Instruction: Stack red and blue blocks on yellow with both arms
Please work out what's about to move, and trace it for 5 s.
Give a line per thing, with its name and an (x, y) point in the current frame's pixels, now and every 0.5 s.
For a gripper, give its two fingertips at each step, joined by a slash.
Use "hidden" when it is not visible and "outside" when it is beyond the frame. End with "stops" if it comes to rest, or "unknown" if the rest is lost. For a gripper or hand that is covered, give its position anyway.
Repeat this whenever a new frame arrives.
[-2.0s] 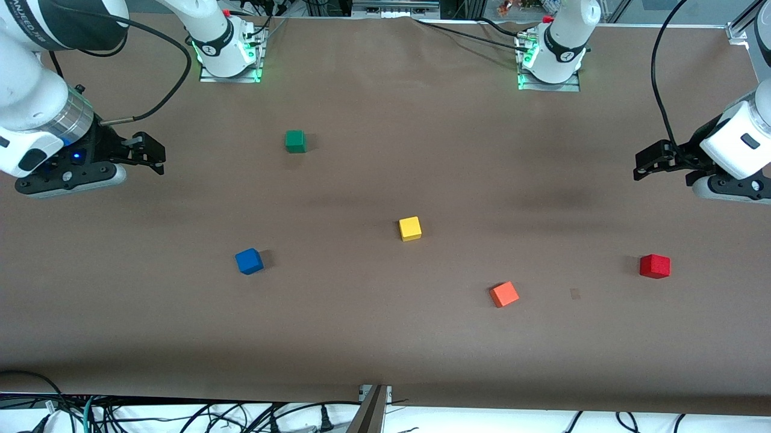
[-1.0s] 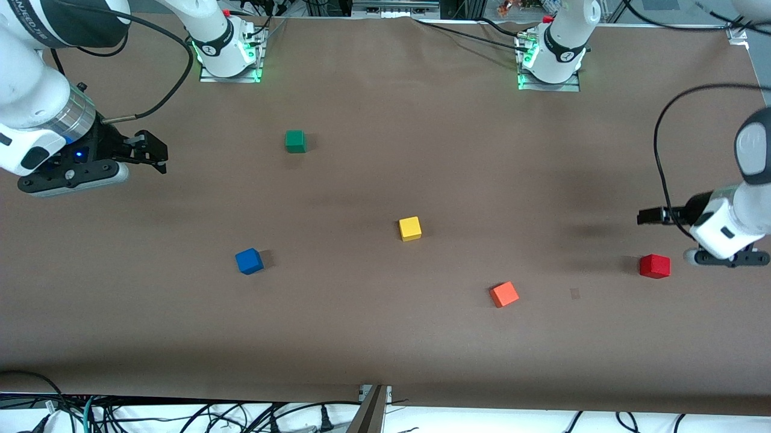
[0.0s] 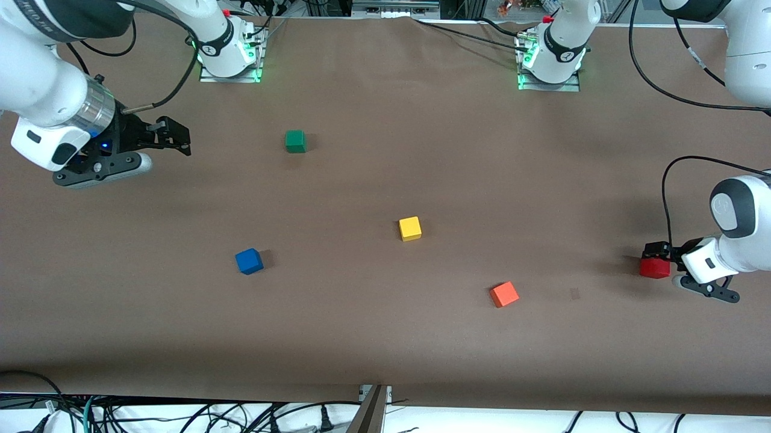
red block: (655, 266) (655, 266) (650, 267) (618, 268) (535, 254) hidden hidden hidden hidden (410, 219) (410, 219)
blue block: (249, 261) (249, 261) (249, 261) (249, 261) (249, 260) (246, 255) (244, 249) (246, 248) (253, 247) (280, 237) (333, 217)
robot's left gripper: (645, 256)/(677, 267) (646, 259)/(679, 270) (642, 261)/(667, 269) (614, 267)/(633, 272) (491, 238)/(512, 240) (402, 209)/(422, 210) (394, 215)/(413, 215) (399, 219)/(419, 218) (398, 221)/(422, 219) (419, 238)/(456, 231) (523, 252)/(567, 244)
robot's right gripper: (142, 164)/(186, 153) (171, 200)/(210, 191) (219, 261)/(253, 254) (228, 268)/(260, 260) (235, 264)/(260, 257) (226, 258)/(245, 253) (226, 249)/(247, 243) (234, 248)/(256, 243) (239, 247)/(260, 242) (259, 239)/(280, 236) (325, 209)/(346, 210)

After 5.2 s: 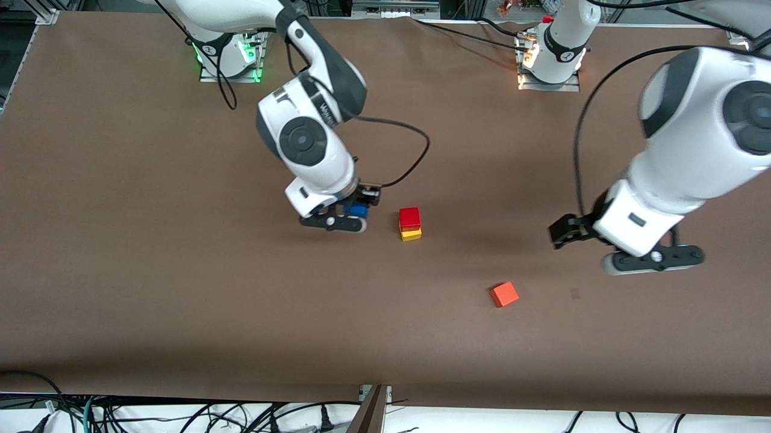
blue block: (357, 208) hidden hidden hidden (407, 212) stops
robot's left gripper: (557, 243)/(605, 239) (626, 212)/(677, 217) (634, 169)/(682, 170) (632, 168)/(679, 169) (633, 170)/(680, 171) (633, 170)/(679, 171) stops
robot's right gripper: (347, 202)/(368, 204) (391, 200)/(412, 203) (399, 202)/(419, 204) (398, 206)/(418, 207) (398, 209)/(418, 210) (392, 209)/(422, 211) (383, 211)/(418, 214) (321, 207)/(360, 215) (237, 173)/(280, 178) (148, 133)/(192, 132) (116, 121)/(163, 115)

